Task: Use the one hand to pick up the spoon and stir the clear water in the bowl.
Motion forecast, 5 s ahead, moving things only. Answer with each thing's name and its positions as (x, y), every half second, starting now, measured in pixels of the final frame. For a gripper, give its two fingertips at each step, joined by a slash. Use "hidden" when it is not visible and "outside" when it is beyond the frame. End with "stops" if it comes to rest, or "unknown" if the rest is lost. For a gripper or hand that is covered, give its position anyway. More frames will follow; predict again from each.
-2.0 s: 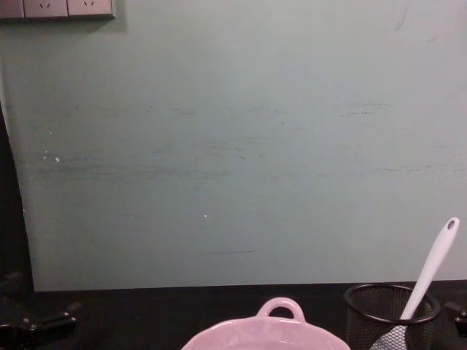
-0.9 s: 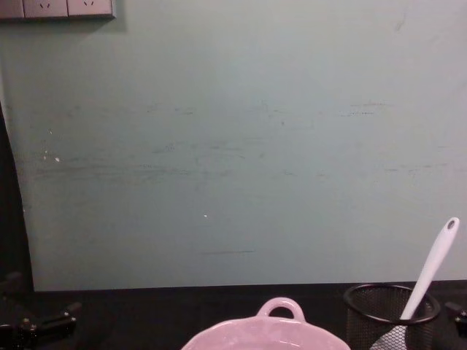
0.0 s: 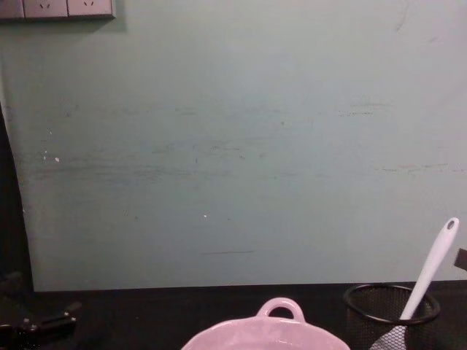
white silicone spatula: (414, 299) (414, 299) (414, 299) (414, 299) (411, 280) (402, 235) (397, 204) (396, 197) (393, 193) (327, 203) (266, 243)
robot's right gripper: (461, 258)/outside (432, 233)/outside (429, 226)/(457, 251) (430, 229)/(442, 239) (430, 209)/(435, 213) (398, 147)/(404, 147) (379, 105)/(385, 105) (380, 106)/(387, 106) (380, 107)/(387, 107) (316, 95)/(323, 95) (230, 159)/(236, 158)

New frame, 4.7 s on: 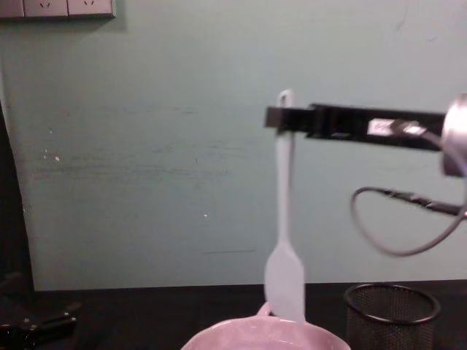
white silicone spatula: (285, 211) (254, 264) (233, 294) (238, 288) (267, 280) (246, 293) (225, 305) (228, 288) (259, 276) (247, 289) (225, 289)
robot's right gripper: (268, 119)/(275, 119) (220, 189)/(227, 188) (208, 218)/(215, 216) (219, 209)/(225, 208) (266, 204)/(272, 203) (261, 221)/(268, 220) (197, 225)/(205, 224) (193, 206)/(199, 205) (240, 199)/(246, 198) (251, 204)/(258, 203) (201, 206)/(208, 205)

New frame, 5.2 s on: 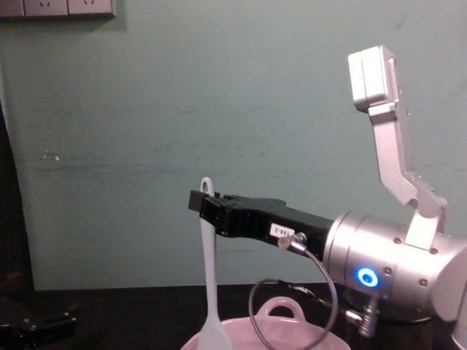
white silicone spatula: (211, 282) (247, 262) (290, 271) (245, 286) (248, 281) (263, 271) (265, 279) (235, 284) (233, 273) (264, 269) (269, 280)
robot's right gripper: (196, 197)/(203, 196) (234, 184)/(240, 184) (275, 190)/(281, 190) (231, 201)/(238, 200) (208, 192)/(215, 192) (245, 186)/(252, 185) (258, 196)/(265, 195) (215, 204)/(222, 203) (214, 193)/(220, 192) (256, 189)/(262, 189) (252, 198)/(259, 197)

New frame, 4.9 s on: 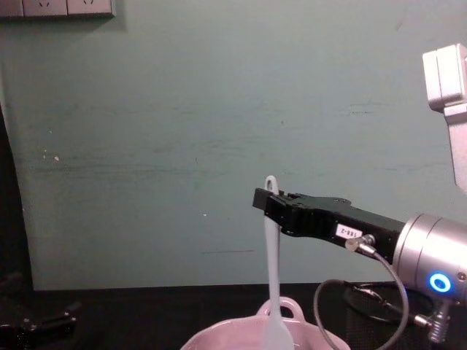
white silicone spatula: (274, 281) (247, 275) (232, 270) (266, 268) (270, 281) (235, 291) (233, 271) (244, 274) (259, 281) (264, 257) (263, 212)
robot's right gripper: (259, 196)/(266, 195) (214, 202)/(221, 201) (221, 189)/(227, 188) (259, 186)/(265, 186) (260, 201)/(266, 200) (214, 203)/(221, 202) (214, 191)/(221, 190) (261, 185)/(267, 185) (272, 197)/(278, 196) (221, 193)/(228, 192) (223, 151)/(230, 151)

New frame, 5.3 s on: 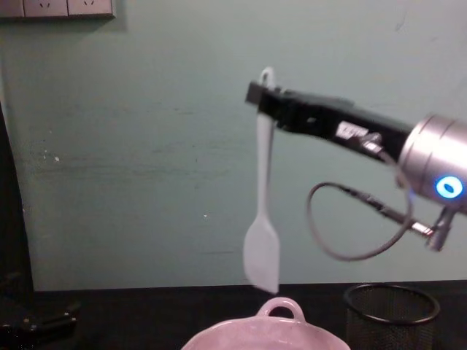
white silicone spatula: (263, 184) (354, 170) (401, 212) (406, 249) (400, 268) (395, 287) (397, 293) stops
robot's right gripper: (254, 92)/(262, 92) (363, 62)/(370, 62) (411, 122)/(417, 123) (412, 180)/(418, 182) (397, 206)/(403, 208) (403, 215)/(410, 220) (398, 214)/(423, 229) (406, 233)/(445, 256) (438, 249)/outside (464, 279)/outside (456, 310)/outside

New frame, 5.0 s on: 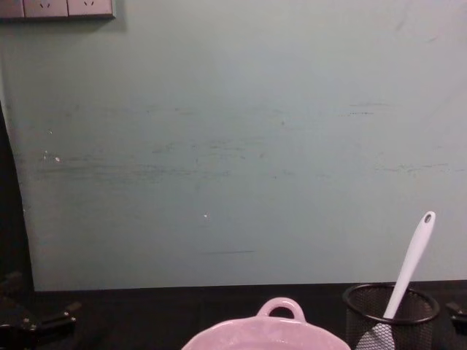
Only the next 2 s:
robot's right gripper: (456, 310)/outside (449, 302)/outside stops

